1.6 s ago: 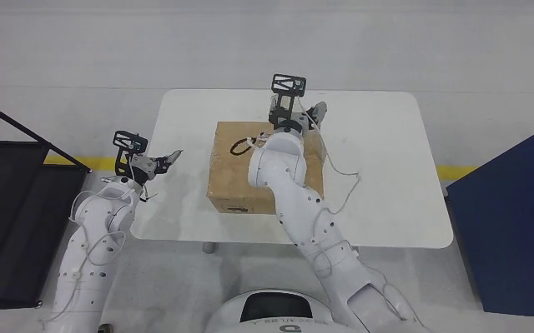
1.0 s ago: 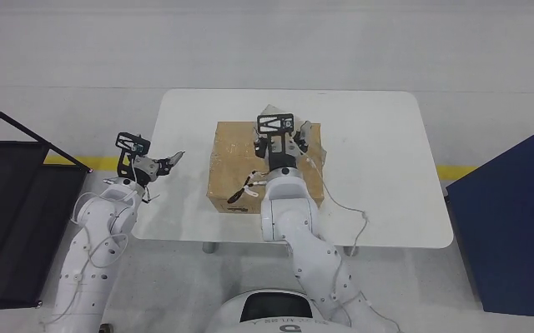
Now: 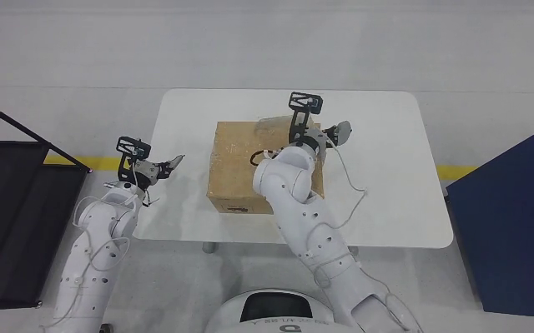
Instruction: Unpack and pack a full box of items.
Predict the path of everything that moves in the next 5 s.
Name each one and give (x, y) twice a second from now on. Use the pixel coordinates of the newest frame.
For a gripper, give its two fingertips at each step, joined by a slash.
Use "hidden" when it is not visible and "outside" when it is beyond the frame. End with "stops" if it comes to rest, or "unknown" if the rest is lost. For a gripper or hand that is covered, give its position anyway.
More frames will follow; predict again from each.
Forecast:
clear packing tape strip: (294, 133) (296, 137) (297, 141) (274, 146) (265, 153) stops
robot's left gripper: (138, 141)/(184, 158) (134, 140)/(180, 157) (132, 137)/(179, 154) (135, 136)/(181, 153) (134, 138)/(180, 154) (136, 135)/(182, 152) (137, 137)/(182, 152) (133, 132)/(181, 147) (174, 157)/(165, 149) (197, 158)/(193, 148) (209, 155)/(208, 150)
robot's right gripper: (299, 118)/(349, 128) (281, 103)/(326, 113) (279, 112)/(279, 112) (245, 121)/(246, 121) (209, 131)/(219, 128) (169, 142)/(223, 126) (237, 130)/(291, 126) (287, 126)/(332, 131) stops

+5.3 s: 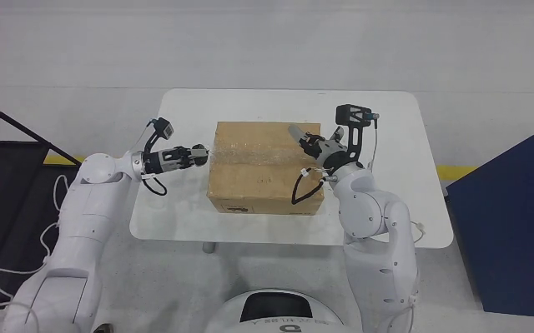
robot's right gripper: (287, 126)/(332, 131) (287, 126)/(332, 131) (287, 126)/(332, 131) (281, 131)/(322, 136) (283, 129)/(312, 138) (294, 129)/(309, 149) (298, 131)/(312, 150) (293, 136)/(310, 153) (285, 138)/(304, 157) (276, 137)/(297, 156) (251, 136)/(279, 157)

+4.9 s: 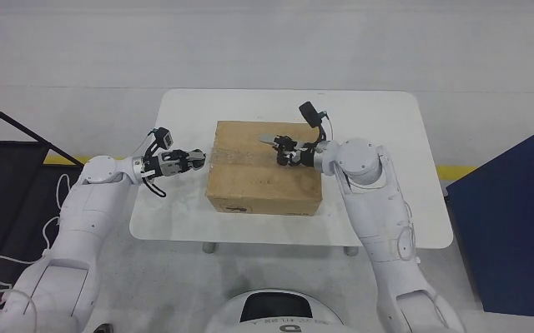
robot's left gripper: (207, 156)/(206, 156) (207, 156)/(206, 156) (207, 156)/(206, 156) (207, 156)/(206, 154) (193, 168)/(186, 142) stops
robot's right gripper: (258, 137)/(284, 158) (226, 137)/(256, 158) (204, 134)/(236, 158) (193, 127)/(223, 156) (184, 130)/(216, 157) (195, 128)/(222, 158) (250, 121)/(267, 154) (280, 120)/(292, 156) (239, 126)/(263, 157) (208, 124)/(239, 153) (196, 91)/(216, 125)

